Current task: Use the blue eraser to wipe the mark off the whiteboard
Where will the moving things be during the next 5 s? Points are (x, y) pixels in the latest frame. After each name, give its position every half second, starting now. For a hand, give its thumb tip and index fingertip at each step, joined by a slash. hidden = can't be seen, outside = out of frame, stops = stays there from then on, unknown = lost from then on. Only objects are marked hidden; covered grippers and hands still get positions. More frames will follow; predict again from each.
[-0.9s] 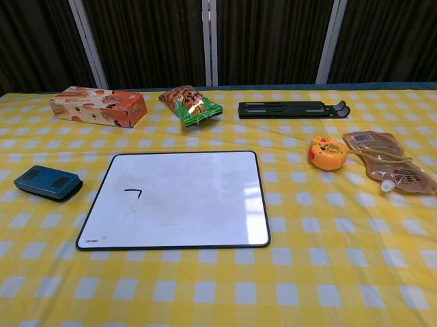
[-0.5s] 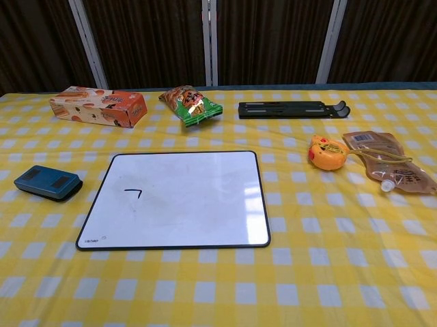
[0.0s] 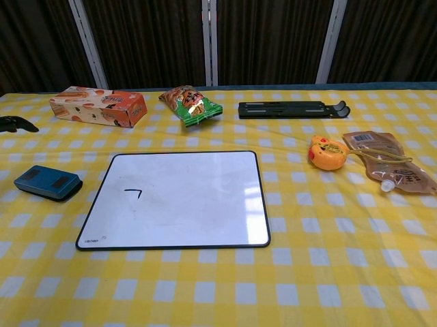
blue eraser: (48, 183) (48, 183) (48, 182) (68, 161) (135, 171) (146, 190) (141, 187) (142, 188) (153, 196) (138, 187) (87, 165)
left robot hand: (0, 174)/(38, 131) (33, 201)/(67, 163) (37, 193)/(48, 175) (57, 173)/(66, 155) (126, 181)/(135, 163) (137, 200)/(147, 184) (133, 198)/(140, 182) (134, 200)/(139, 184) (143, 208)/(148, 192) (130, 200)/(133, 184) (81, 177)/(83, 163)

